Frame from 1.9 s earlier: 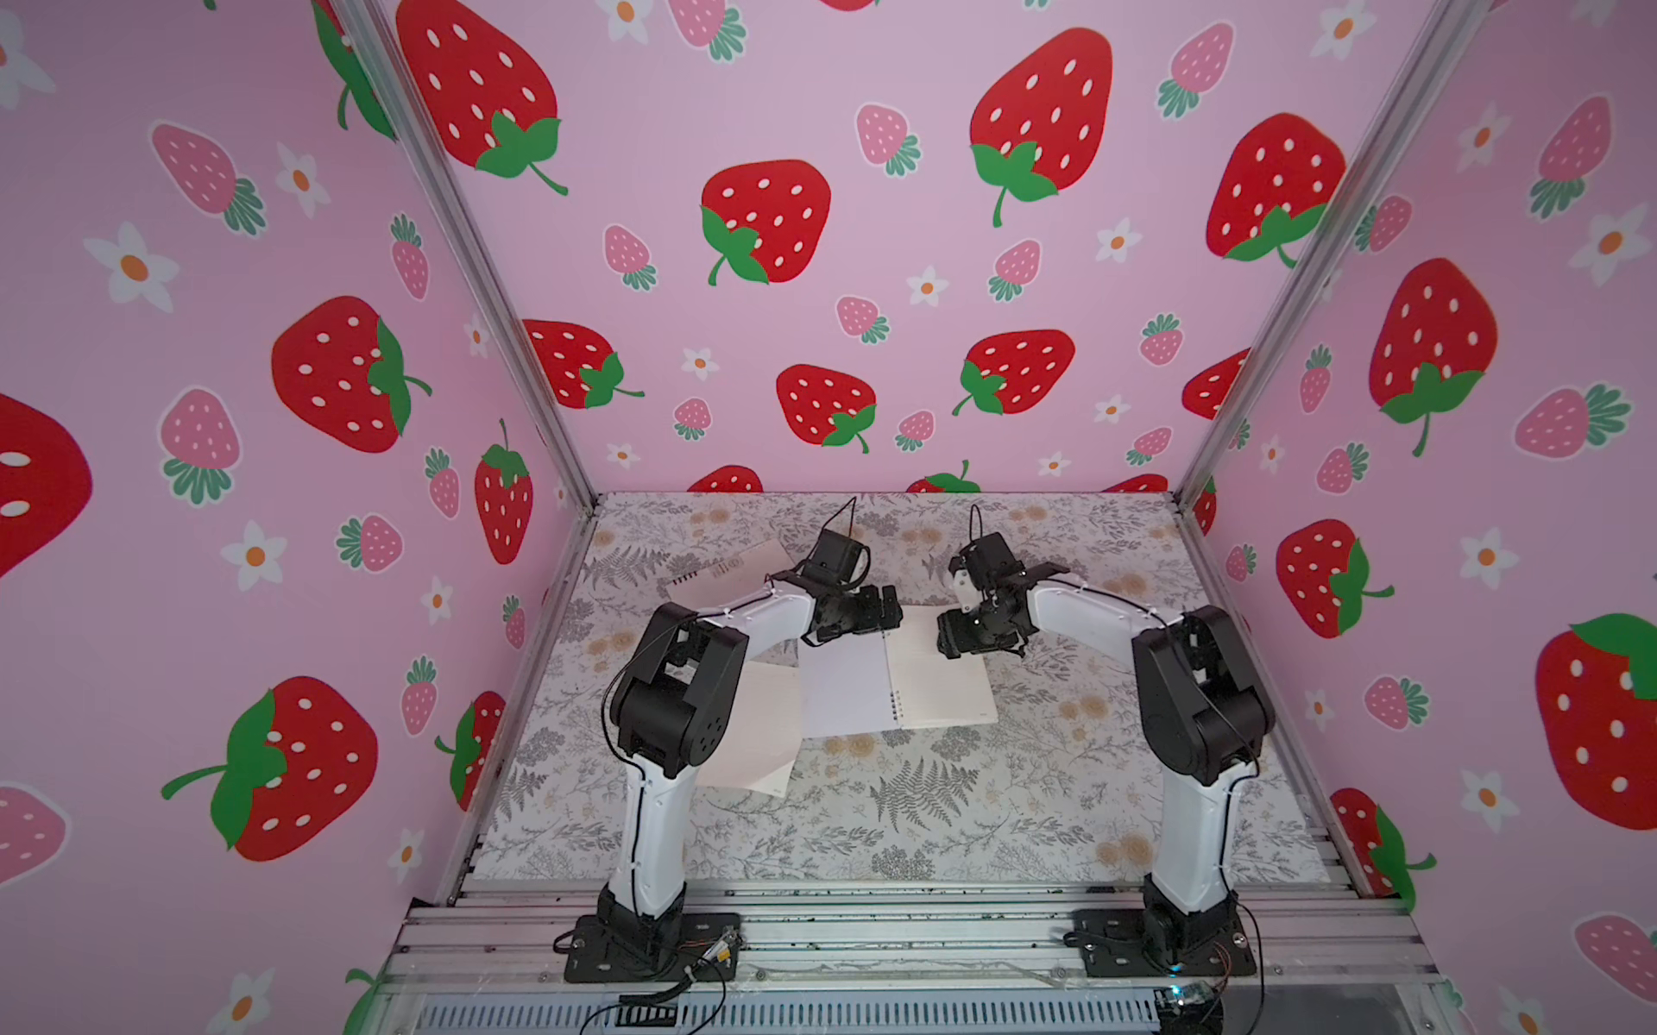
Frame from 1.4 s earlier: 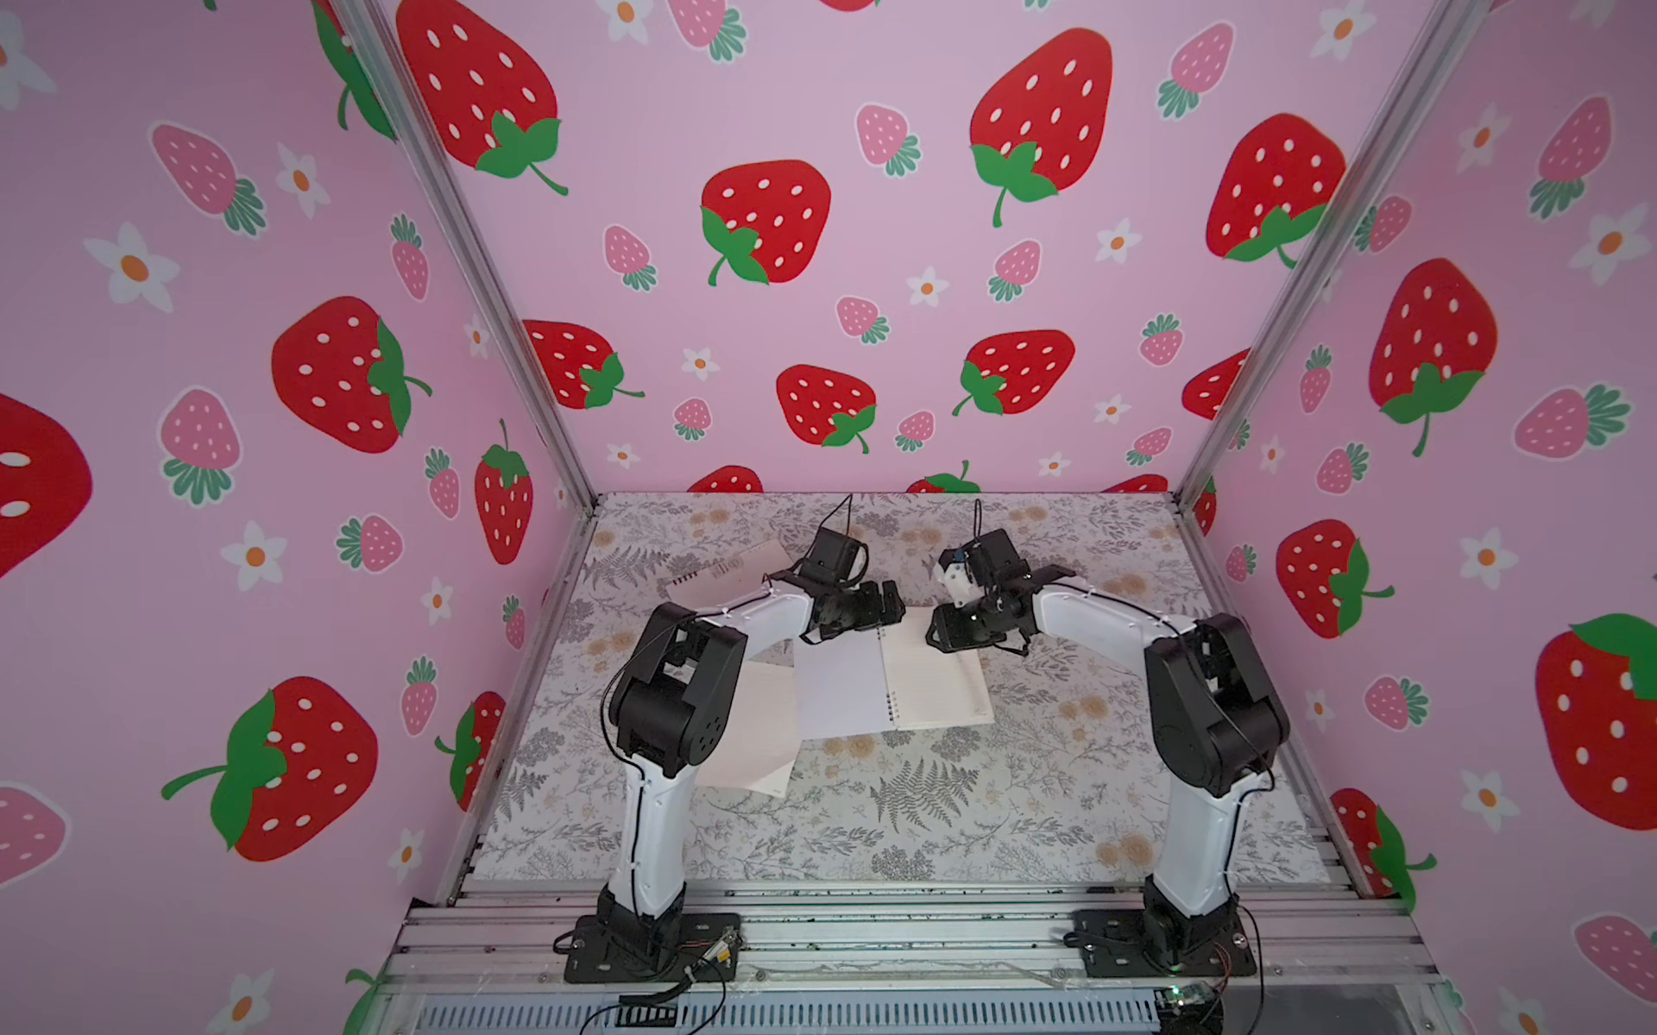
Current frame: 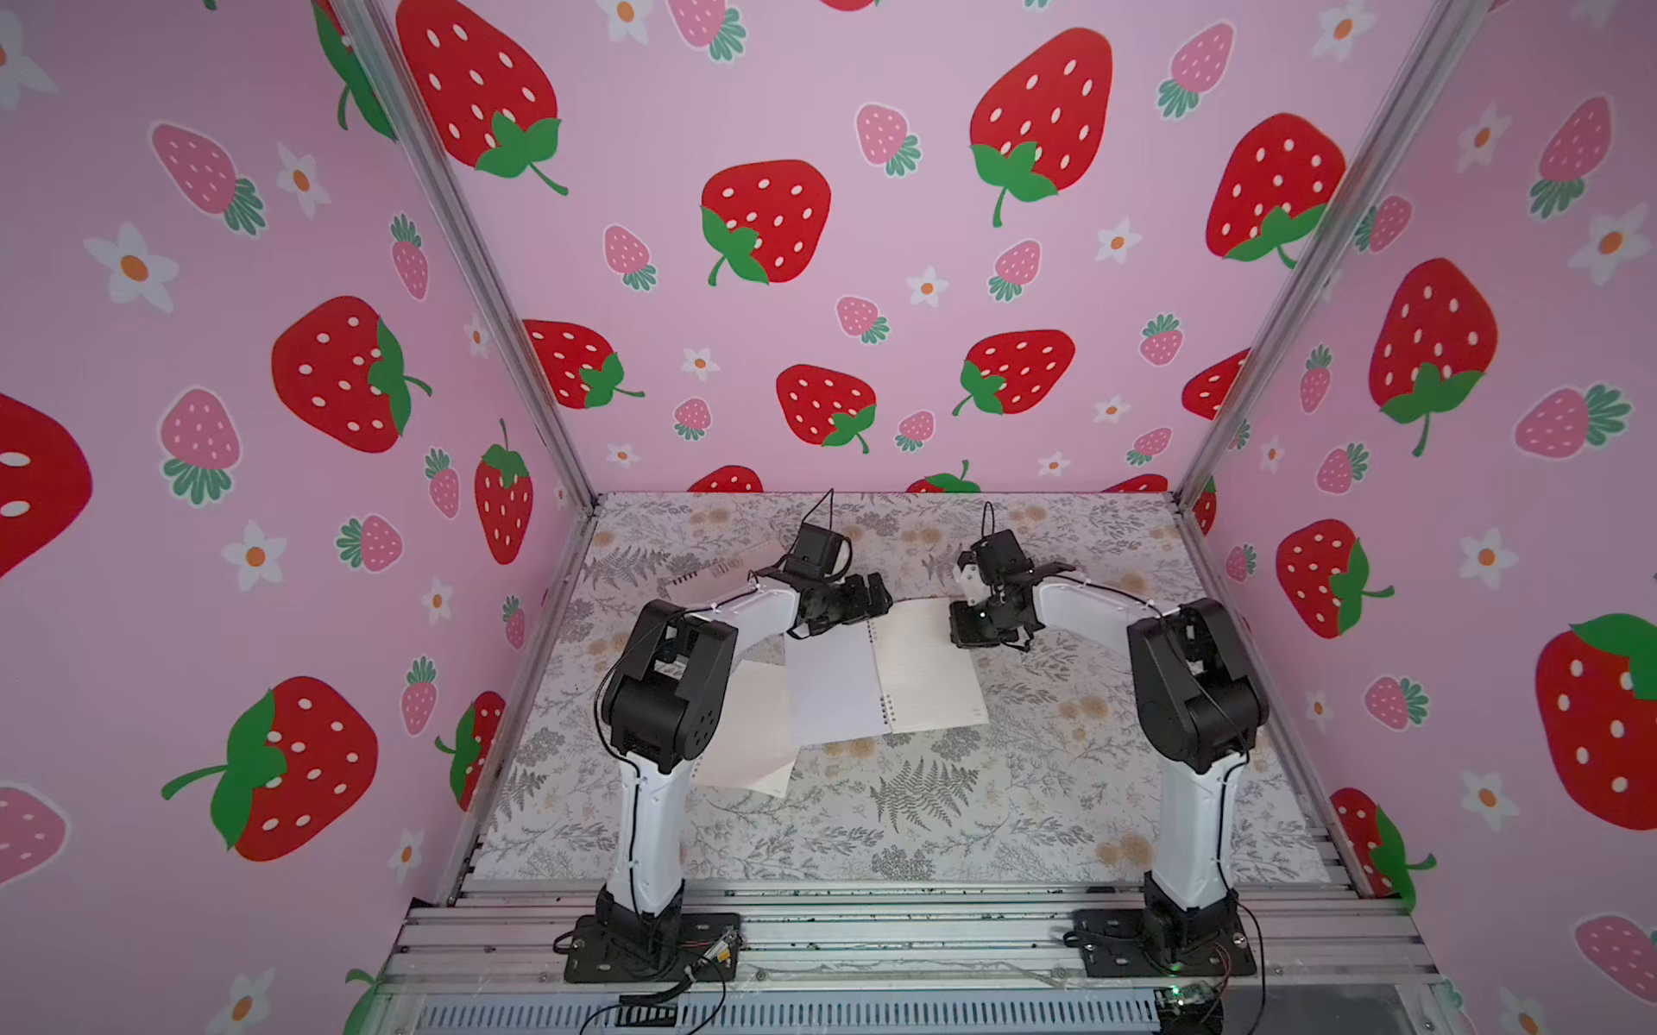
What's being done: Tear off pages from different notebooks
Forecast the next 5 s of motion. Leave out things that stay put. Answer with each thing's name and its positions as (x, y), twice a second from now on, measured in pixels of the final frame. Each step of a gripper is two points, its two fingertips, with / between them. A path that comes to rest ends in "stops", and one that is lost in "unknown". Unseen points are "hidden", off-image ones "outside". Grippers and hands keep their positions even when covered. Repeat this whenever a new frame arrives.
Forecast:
robot's left gripper: (844, 616)/(892, 602) (844, 616)/(891, 600) (835, 561)/(877, 548) (882, 552)/(903, 593) (905, 588)/(910, 630) (912, 604)/(913, 641) (916, 610)/(916, 611) (917, 601)/(917, 602) (906, 577)/(916, 611) (822, 597)/(861, 630) (822, 598)/(864, 625)
robot's right gripper: (947, 640)/(953, 640) (929, 632)/(929, 632) (924, 640)/(924, 640) (923, 643)/(923, 643) (923, 643)/(923, 643) (924, 645)/(924, 645) (933, 645)/(934, 645) (927, 628)/(959, 621) (924, 629)/(924, 629) (917, 639)/(917, 639) (899, 663)/(899, 663)

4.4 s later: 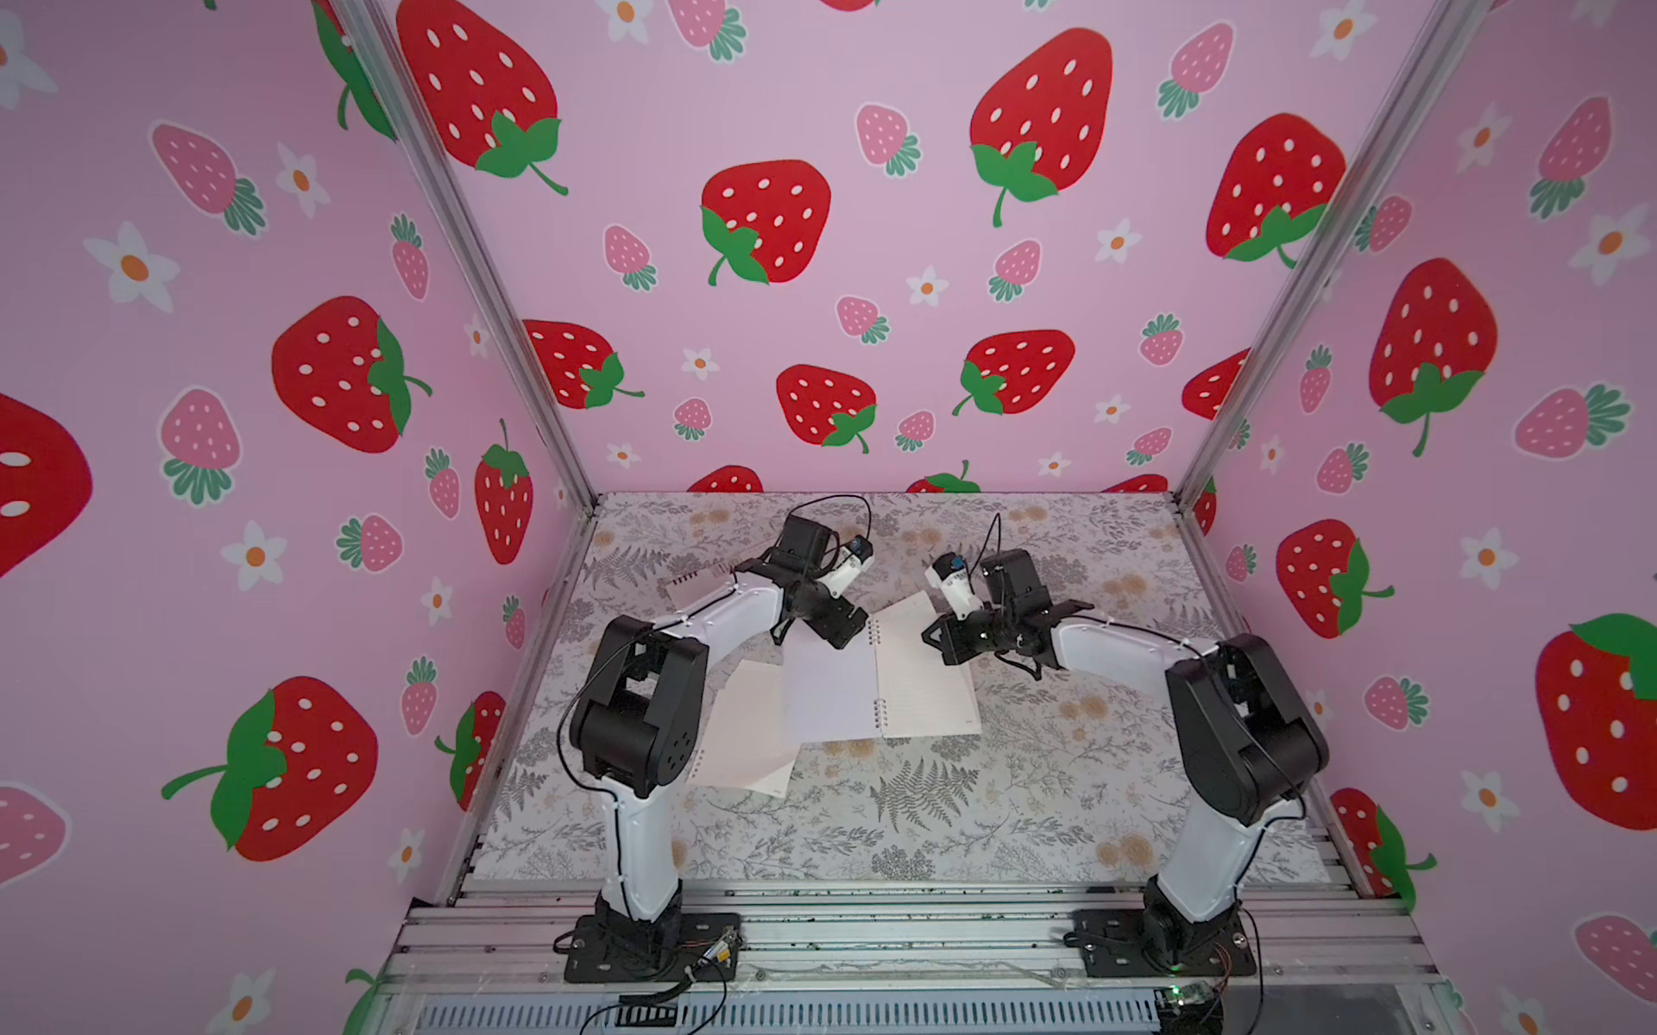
spiral notebook with lavender cover: (878, 678) (878, 681) (887, 666) (903, 651) (911, 648) (898, 662) stops
cream loose sheet: (746, 727) (746, 727) (747, 750) (748, 763) (748, 763) (748, 763) (738, 784) stops
robot's left gripper: (823, 592)/(861, 627) (820, 599)/(862, 627) (826, 599)/(867, 618) (842, 563)/(890, 602) (807, 571)/(856, 587) (847, 559)/(879, 587) (884, 547)/(883, 591) (889, 584)/(882, 626) (892, 610)/(891, 614) (862, 566)/(865, 581) (868, 603)/(885, 643)
robot's right gripper: (920, 639)/(920, 639) (902, 659)/(903, 658) (882, 668)/(882, 668) (908, 596)/(908, 596) (920, 611)/(920, 611) (912, 602)/(913, 602) (905, 612)/(905, 612) (902, 603)/(902, 603) (900, 606)/(900, 606) (914, 590)/(914, 590) (911, 584)/(911, 584)

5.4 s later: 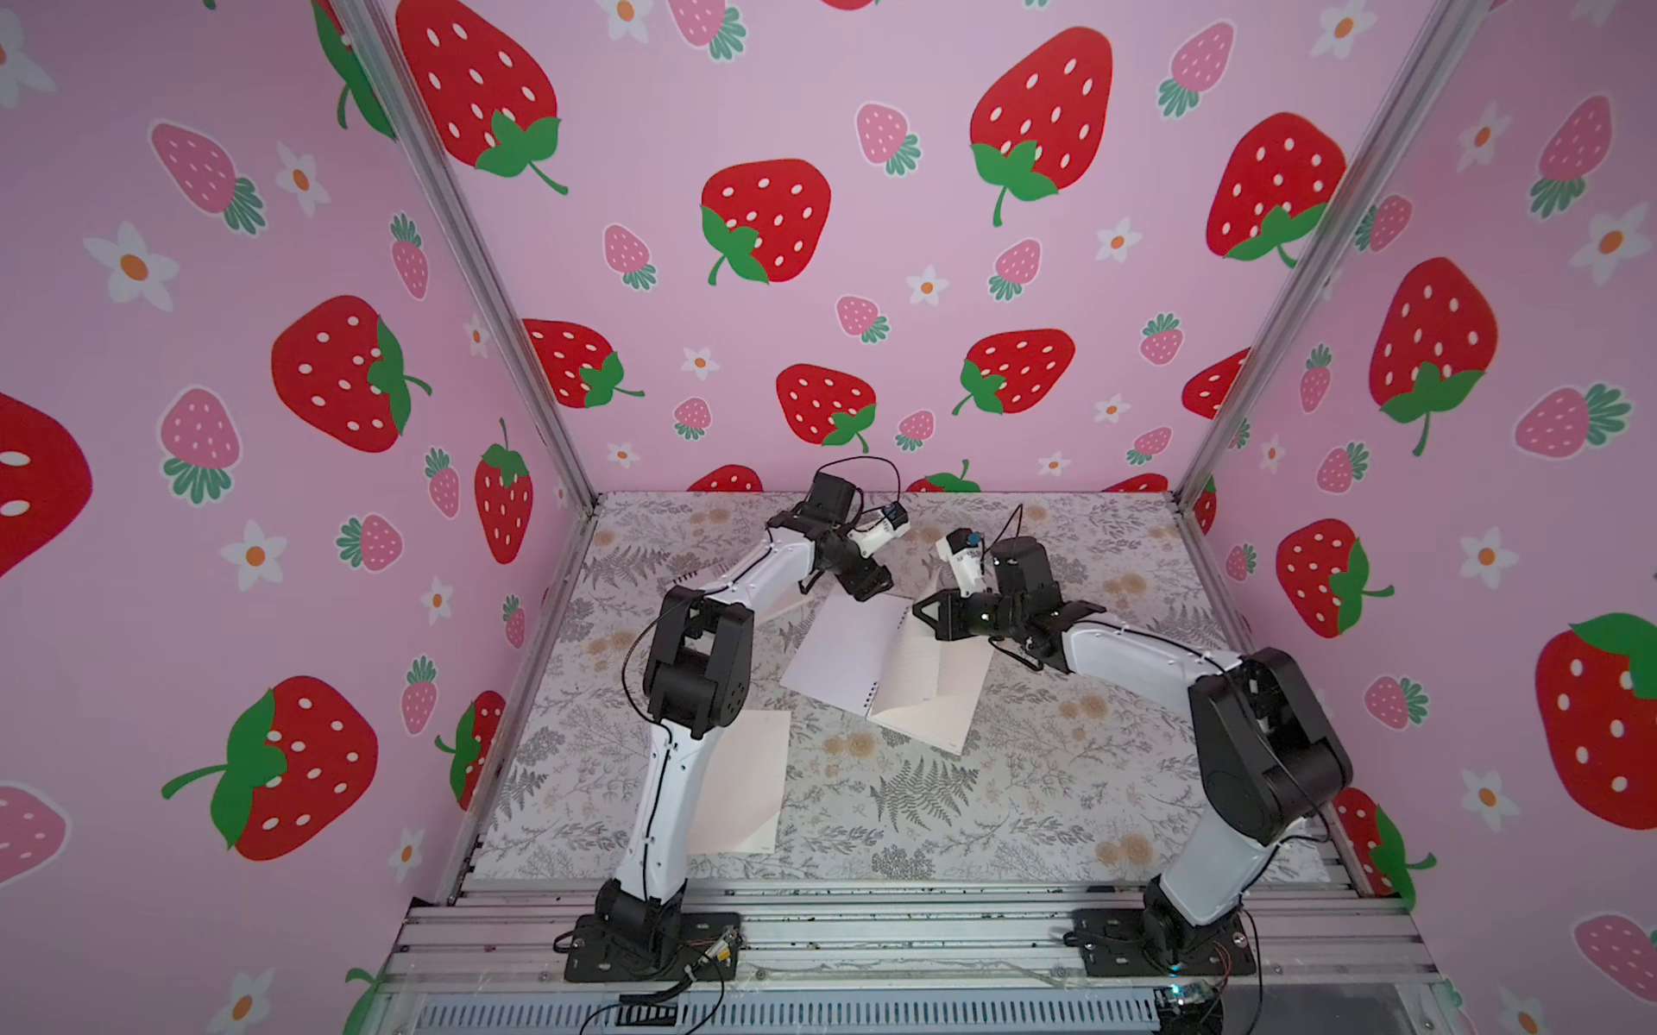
spiral notebook with lavender cover: (888, 668) (893, 665) (893, 657) (891, 673) (897, 688) (902, 664) (921, 650) (945, 638) (950, 634) (922, 673) (900, 678)
cream notebook page: (914, 657) (916, 655) (919, 649) (916, 672) (906, 680) (916, 642) (926, 626) (936, 615) (945, 608) (934, 658) (934, 655)
robot's left gripper: (871, 558)/(892, 587) (873, 625)/(874, 628) (879, 618)/(879, 618) (870, 627)/(870, 628) (867, 628)/(868, 629) (828, 602)/(853, 632) (857, 634)/(875, 668) (880, 616)/(895, 643) (877, 625)/(889, 642) (849, 593)/(871, 616) (859, 526)/(893, 550)
robot's right gripper: (913, 611)/(913, 611) (918, 607)/(919, 607) (908, 605)/(908, 604) (896, 638)/(896, 638) (895, 643)/(895, 643) (908, 594)/(908, 594) (923, 575)/(923, 575) (928, 567)/(928, 567) (941, 585)/(941, 585) (935, 620)/(935, 620) (924, 611)/(924, 611)

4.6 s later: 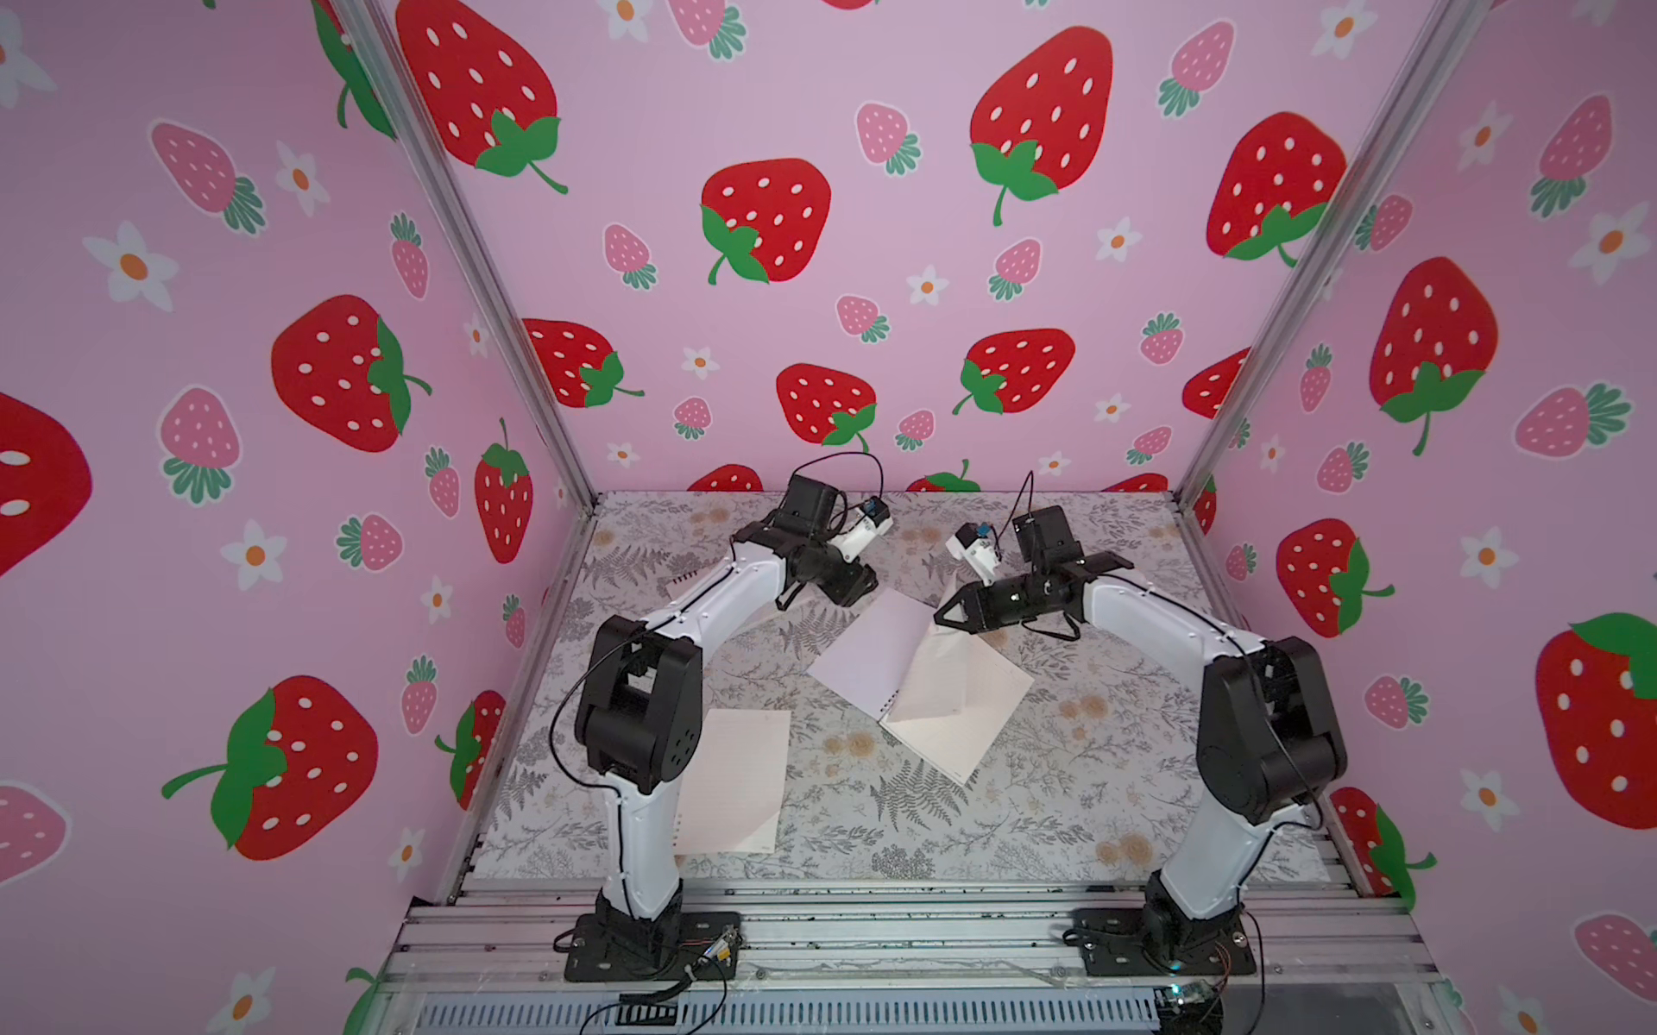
spiral notebook with lavender cover: (916, 681) (896, 678) (891, 667) (899, 652) (908, 635) (914, 575) (932, 576) (923, 570) (913, 565) (871, 588) (844, 577)
cream notebook page: (932, 668) (935, 652) (938, 662) (941, 651) (924, 604) (915, 571) (918, 571) (926, 576) (922, 588) (991, 618) (983, 632)
robot's left gripper: (855, 565)/(877, 588) (845, 501)/(876, 518) (856, 517)/(882, 556) (842, 493)/(869, 525) (838, 581)/(879, 622) (839, 580)/(879, 625) (847, 572)/(879, 609) (875, 596)/(876, 599) (858, 592)/(860, 595) (818, 595)/(820, 597) (821, 601)/(824, 602)
robot's right gripper: (934, 619)/(934, 619) (921, 600)/(921, 600) (920, 609)/(920, 609) (925, 611)/(924, 611) (926, 543)/(926, 543) (935, 519)/(935, 519) (933, 527)/(933, 527) (951, 528)/(951, 528) (977, 578)/(977, 578) (1037, 593)/(1037, 593) (979, 592)/(979, 592)

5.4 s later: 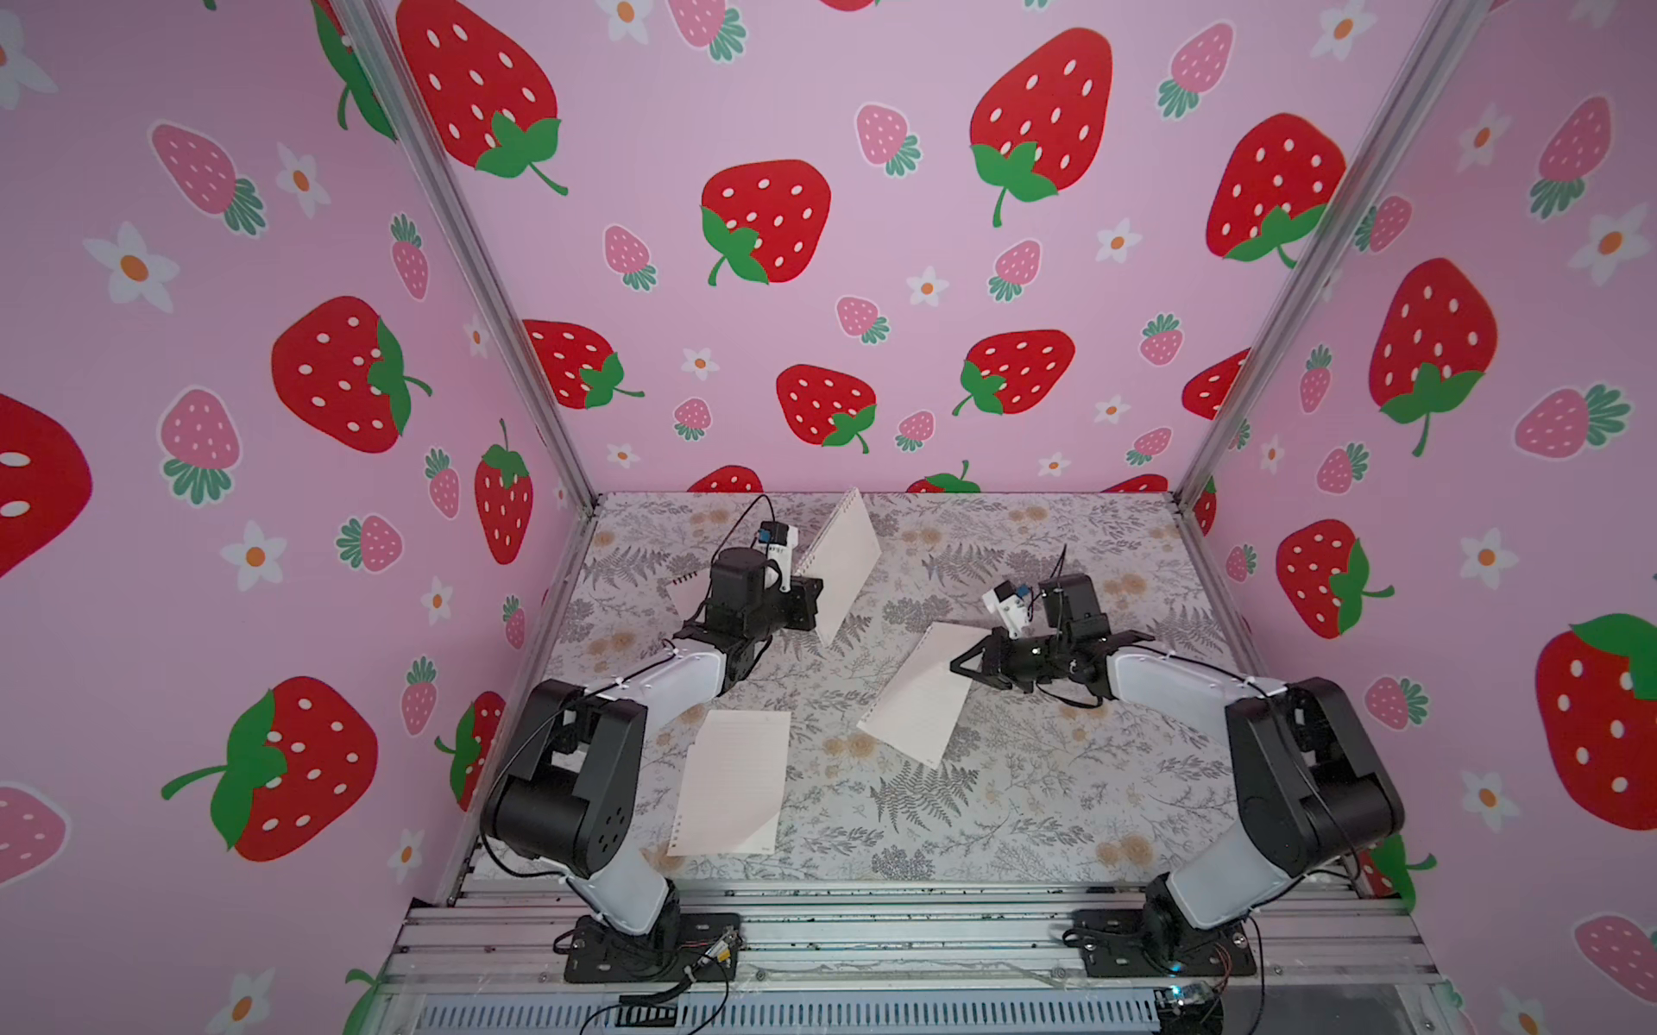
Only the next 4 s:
spiral notebook with lavender cover: (836, 564) (820, 521) (819, 515) (825, 539) (867, 555) stops
cream notebook page: (924, 691) (824, 711) (782, 736) stops
robot's left gripper: (818, 583)/(821, 583) (810, 538)/(813, 538) (800, 533)/(803, 532) (807, 560)/(810, 559) (850, 569)/(852, 567) (814, 594)/(856, 568) (790, 549)/(847, 542) (653, 660)/(716, 654) (666, 644)/(725, 642)
robot's right gripper: (948, 668)/(948, 668) (851, 695)/(851, 695) (797, 717)/(801, 717) (829, 701)/(858, 699) (922, 671)/(958, 670) (974, 634)/(1025, 637) (1052, 590)/(1116, 597) (1072, 626)/(1135, 630) (1091, 636)/(1152, 647)

